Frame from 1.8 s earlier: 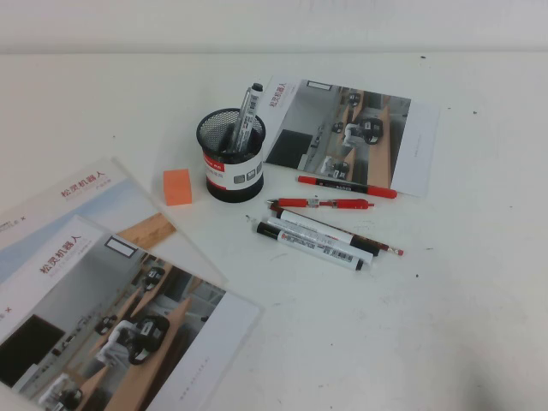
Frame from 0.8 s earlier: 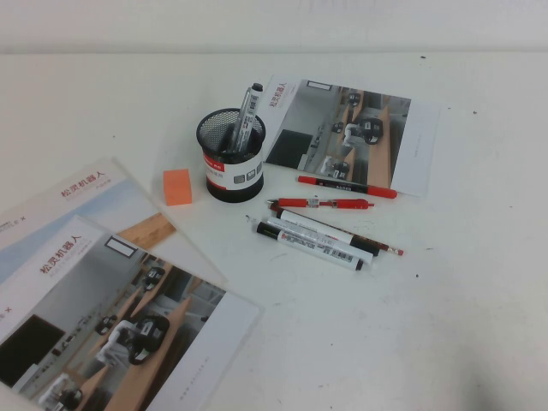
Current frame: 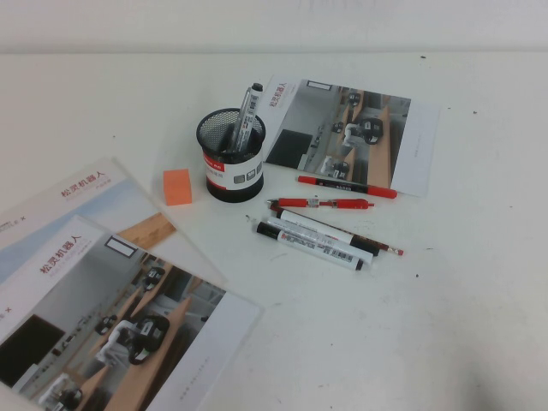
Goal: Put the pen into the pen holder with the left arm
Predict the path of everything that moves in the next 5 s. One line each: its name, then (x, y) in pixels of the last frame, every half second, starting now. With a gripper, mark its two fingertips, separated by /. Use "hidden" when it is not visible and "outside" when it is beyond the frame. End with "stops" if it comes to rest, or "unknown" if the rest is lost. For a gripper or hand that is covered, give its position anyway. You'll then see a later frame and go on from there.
white marker with black cap: (310, 246) (310, 246) (310, 246) (310, 246) (310, 246) (310, 246) (309, 248) (304, 260) (316, 247) (331, 213) (338, 120)
robot's left gripper: outside outside (21, 241)/(21, 241) (201, 214)/(201, 214) (297, 239)/(297, 239) (317, 243)/(317, 243) (311, 241)/(301, 263) (310, 247)/(301, 267) (304, 256)/(301, 265) (336, 199)/(336, 206) (331, 107)/(335, 117)

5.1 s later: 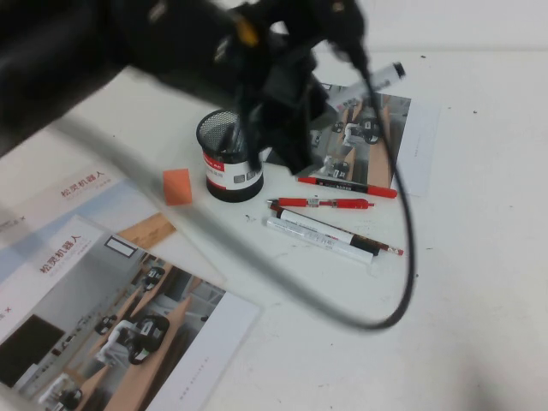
white marker with black cap: (339, 101) (276, 83) (212, 65) (220, 85) (233, 122) (230, 126) (227, 130) (223, 134) stops
robot's left gripper: (319, 98)/(323, 108) (221, 91)/(231, 96) (211, 73)/(220, 75) (220, 91)/(228, 93) (223, 102)/(243, 108) (212, 73)/(219, 75) (115, 106)/(116, 106) (98, 252)/(99, 252) (36, 252)/(36, 252) (21, 296)/(21, 296) outside

